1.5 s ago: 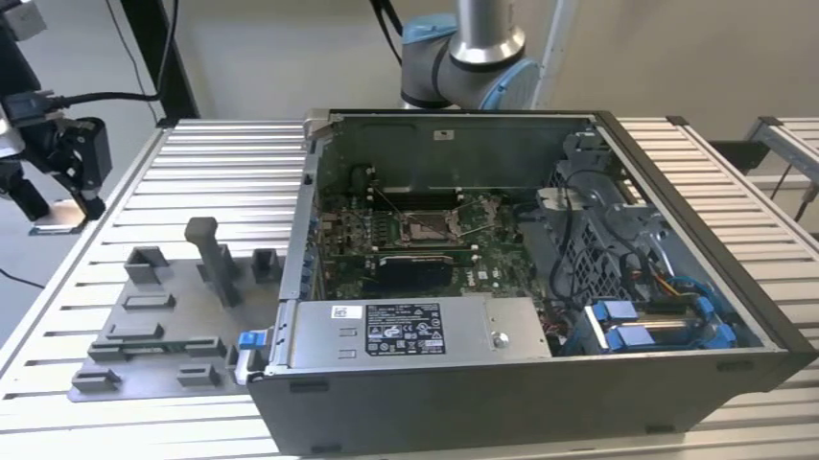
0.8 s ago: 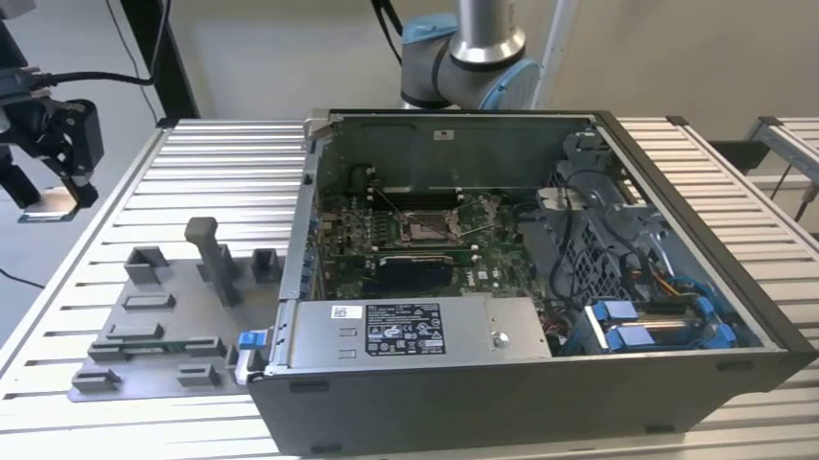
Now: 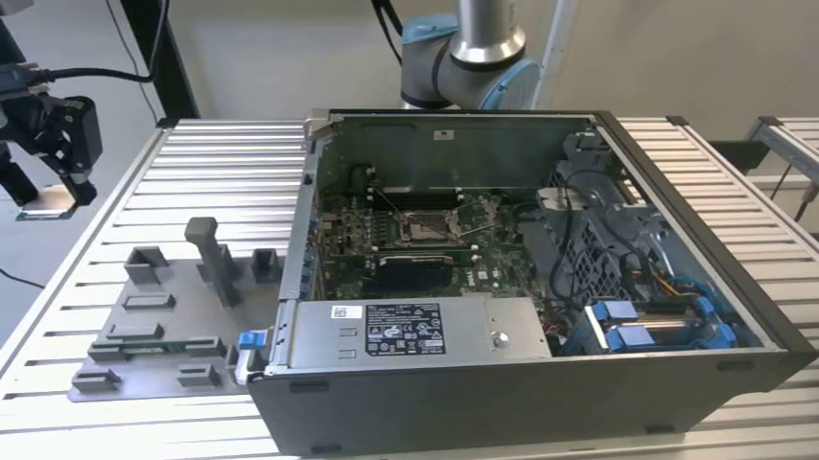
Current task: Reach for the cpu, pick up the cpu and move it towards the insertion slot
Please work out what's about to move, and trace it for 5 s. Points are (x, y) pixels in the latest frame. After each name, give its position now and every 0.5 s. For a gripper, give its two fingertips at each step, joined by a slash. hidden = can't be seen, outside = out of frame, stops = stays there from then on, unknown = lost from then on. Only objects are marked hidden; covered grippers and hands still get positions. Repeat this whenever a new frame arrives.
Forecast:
square metallic CPU chip: (49, 202) (58, 202) (68, 202) (80, 202) (102, 200) (124, 199) (143, 198) (159, 197) (173, 195) (189, 193) (205, 192)
gripper: (60, 198)/(60, 198) (62, 198)/(62, 198) (73, 198)/(73, 198) (89, 198)/(89, 198) (111, 198)/(111, 198) (134, 198)/(134, 198) (154, 198)/(154, 198) (169, 196)/(169, 196) (184, 195)/(184, 195) (199, 193)/(199, 193) (214, 193)/(214, 193)

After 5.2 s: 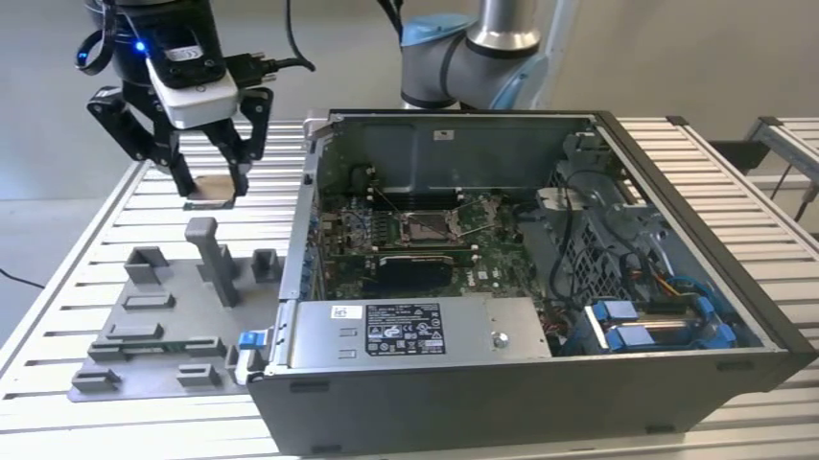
square metallic CPU chip: (211, 192) (228, 191) (247, 190) (266, 190) (278, 189) (294, 189) (312, 189) (333, 188) (359, 187) (384, 187) (407, 186)
gripper: (221, 193)/(221, 193) (237, 193)/(237, 193) (255, 193)/(255, 193) (275, 193)/(275, 193) (287, 193)/(287, 193) (300, 193)/(300, 193) (320, 193)/(320, 193) (343, 193)/(343, 193) (365, 193)/(365, 193) (387, 193)/(387, 193) (409, 193)/(409, 193)

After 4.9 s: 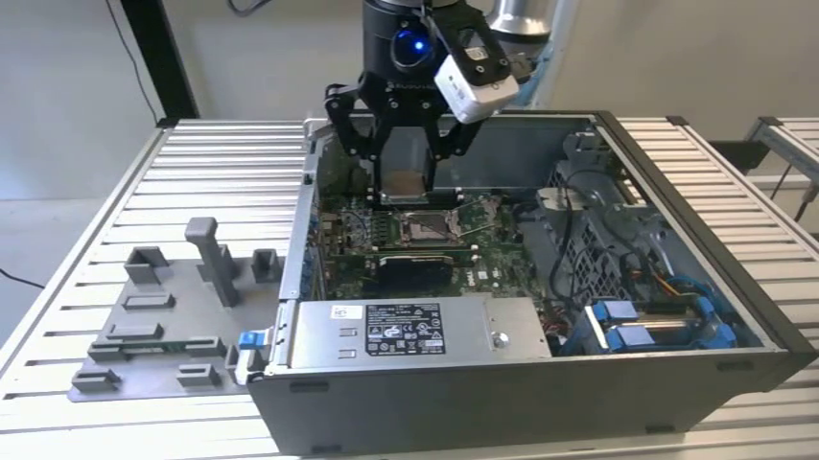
square metallic CPU chip: (403, 187) (421, 186) (438, 185) (444, 185) (448, 185) (451, 184) (454, 182) (451, 173) (449, 165) (447, 156) (445, 149)
gripper: (405, 193)/(405, 193) (425, 193)/(425, 193) (439, 192)/(439, 192) (451, 192)/(451, 192) (455, 191)/(455, 191) (455, 191)/(455, 191) (455, 191)/(455, 191) (453, 184)/(453, 184) (451, 174)/(451, 174) (448, 164)/(448, 164) (446, 155)/(446, 155)

